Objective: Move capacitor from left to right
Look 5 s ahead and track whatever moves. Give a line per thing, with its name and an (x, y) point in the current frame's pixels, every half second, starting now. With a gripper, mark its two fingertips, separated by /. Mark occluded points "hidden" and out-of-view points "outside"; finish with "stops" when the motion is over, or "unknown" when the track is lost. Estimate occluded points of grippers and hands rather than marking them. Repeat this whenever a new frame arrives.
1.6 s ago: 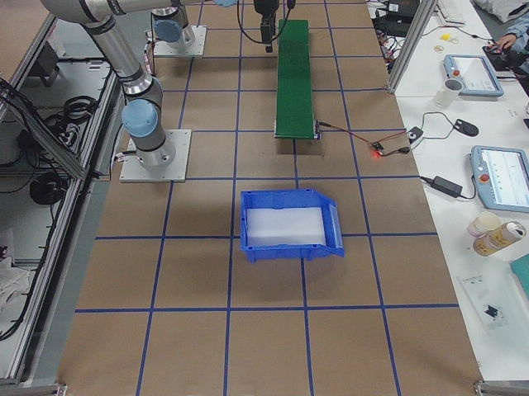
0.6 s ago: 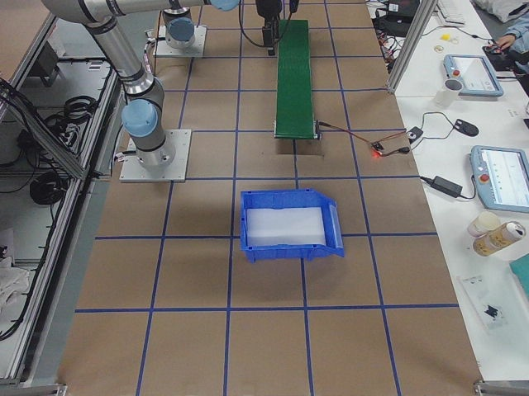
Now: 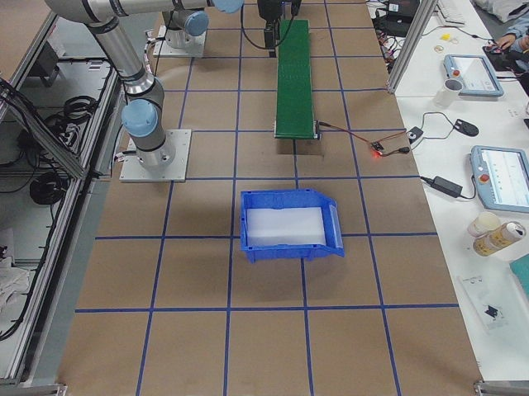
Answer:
robot's left gripper: outside outside outside/(272, 1) outside/(272, 2) outside/(271, 3) (275, 1)/(273, 4) outside outside outside outside/(302, 3) (303, 10)/(303, 14)

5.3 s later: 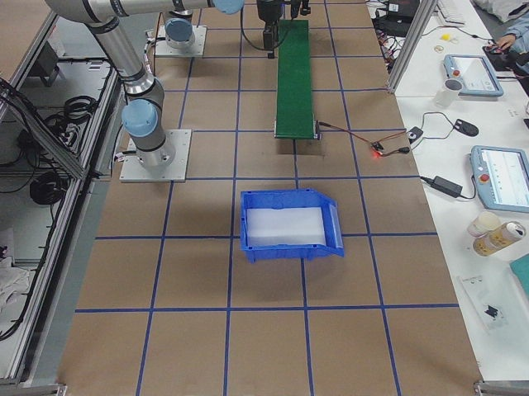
robot's left gripper: (305, 18)/(305, 21) (302, 21)/(301, 24) (297, 23)/(297, 26) (296, 21)/(297, 26) (296, 1)/(297, 9) outside stops
robot's right gripper: (276, 43)/(272, 59) (276, 46)/(273, 61) (279, 52)/(277, 67) (288, 68)/(286, 83) (303, 87)/(301, 102) (309, 103)/(308, 119) stops

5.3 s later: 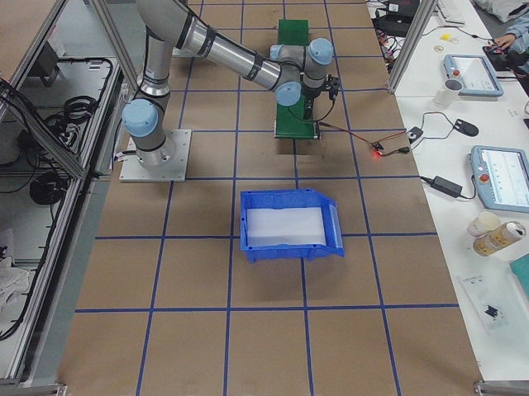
dark brown cylindrical capacitor: hidden hidden hidden hidden hidden (300, 108) (303, 112) (306, 115) (308, 131) (310, 152) (309, 175)
robot's right gripper: (307, 101)/(306, 119) (307, 101)/(305, 118) (306, 100)/(304, 118) (305, 99)/(303, 116) (304, 100)/(302, 117) (302, 103)/(300, 119) (299, 112)/(299, 122) (302, 116)/(302, 121) (314, 125)/(314, 131) (314, 157)/(316, 164) (305, 194)/(308, 202)

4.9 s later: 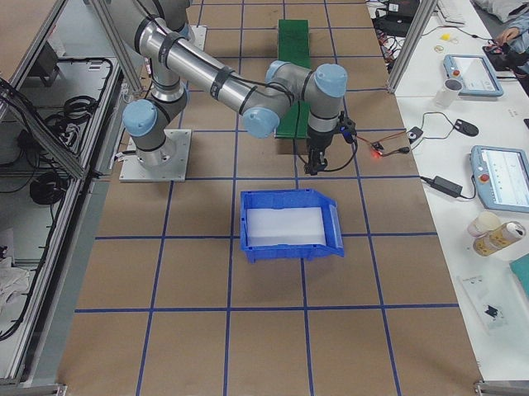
dark brown cylindrical capacitor: (311, 169) (304, 198) (298, 226) stops
robot's right gripper: (306, 187)/(309, 194) (302, 214)/(305, 222) (298, 224)/(300, 232) (298, 220)/(301, 234) (298, 216)/(303, 234) (298, 198)/(305, 221) (292, 169)/(298, 191) (290, 125)/(293, 145) (293, 84)/(296, 101) (291, 61)/(294, 76) (288, 54)/(291, 69)

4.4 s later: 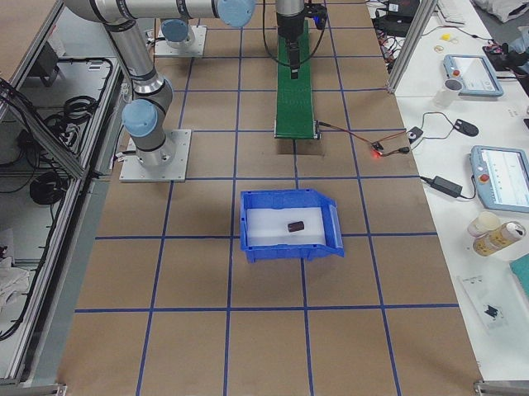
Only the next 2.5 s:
robot's right gripper: (292, 64)/(295, 79) (289, 55)/(292, 69) (286, 50)/(288, 64) (286, 49)/(288, 63) stops

